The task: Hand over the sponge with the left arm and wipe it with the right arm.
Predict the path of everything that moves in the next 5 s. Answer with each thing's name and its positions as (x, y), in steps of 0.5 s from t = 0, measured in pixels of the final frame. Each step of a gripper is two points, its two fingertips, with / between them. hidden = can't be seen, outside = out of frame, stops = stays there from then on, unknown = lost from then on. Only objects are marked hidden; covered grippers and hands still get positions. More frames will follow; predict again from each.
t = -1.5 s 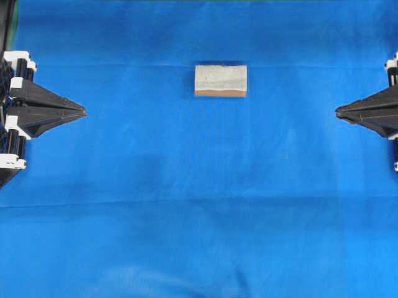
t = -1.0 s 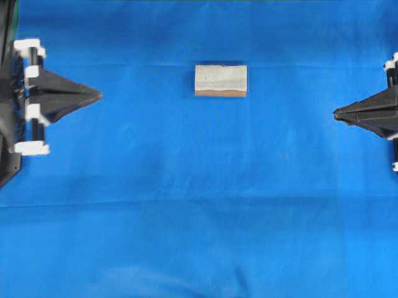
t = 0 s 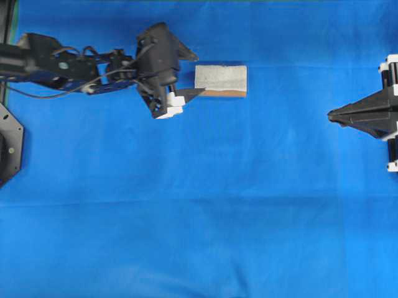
grey and orange sponge: (221, 81) (220, 81) (219, 81) (216, 95) (209, 125) (206, 138) (205, 137) (205, 136) stops
robot's left gripper: (199, 54)/(207, 95) (210, 60)/(217, 98) (206, 73)/(209, 89) (204, 82)/(207, 100) (192, 121)/(195, 140) (192, 127)/(194, 145) (192, 125)/(195, 143) (192, 125)/(195, 143) (192, 124)/(194, 143) (193, 124)/(195, 139) (187, 107)/(191, 149)
robot's right gripper: (334, 124)/(333, 110) (331, 125)/(330, 110) (330, 124)/(329, 110) (327, 113)/(327, 99) (325, 104)/(325, 91) (307, 114)/(306, 100) (244, 151)/(243, 102) (215, 155)/(216, 110) (211, 155)/(213, 111) (214, 141)/(215, 125) (217, 142)/(217, 126)

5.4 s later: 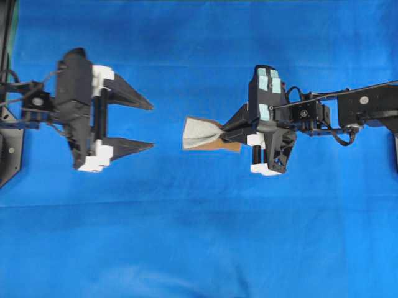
grey and orange sponge: (210, 134) (211, 140) (212, 146) (216, 112) (220, 86) (213, 121) (213, 161) (221, 110) (227, 77) (219, 132) (216, 161)
robot's left gripper: (153, 104)/(154, 150) (145, 101)/(144, 148) stops
robot's right gripper: (222, 142)/(223, 126) (221, 145)/(221, 130) (223, 155)/(223, 141) (226, 117)/(228, 104) (232, 85)/(235, 72) (226, 151)/(226, 137) (230, 185)/(229, 171) (233, 118)/(233, 104) (238, 81)/(241, 68) (228, 149)/(228, 135) (231, 188)/(229, 173)

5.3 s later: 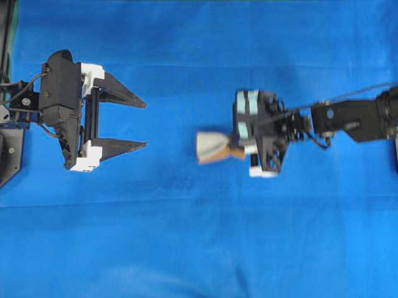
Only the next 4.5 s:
grey and orange sponge: (218, 148) (220, 136) (223, 124) (224, 117) stops
robot's left gripper: (145, 102)/(144, 149) (145, 102)/(144, 149) (145, 102)/(144, 149) (145, 102)/(144, 149) (145, 102)/(144, 149) (145, 102)/(144, 149) (138, 100)/(137, 147) (98, 93)/(95, 143) (66, 99)/(61, 147) (63, 105)/(59, 150)
robot's right gripper: (231, 150)/(231, 136) (234, 118)/(235, 105) (232, 119)/(233, 105) (231, 132)/(233, 94) (232, 123)/(237, 81) (244, 118)/(249, 72) (252, 119)/(256, 72) (315, 117)/(320, 66) (348, 129)/(352, 82) (346, 138)/(348, 93)

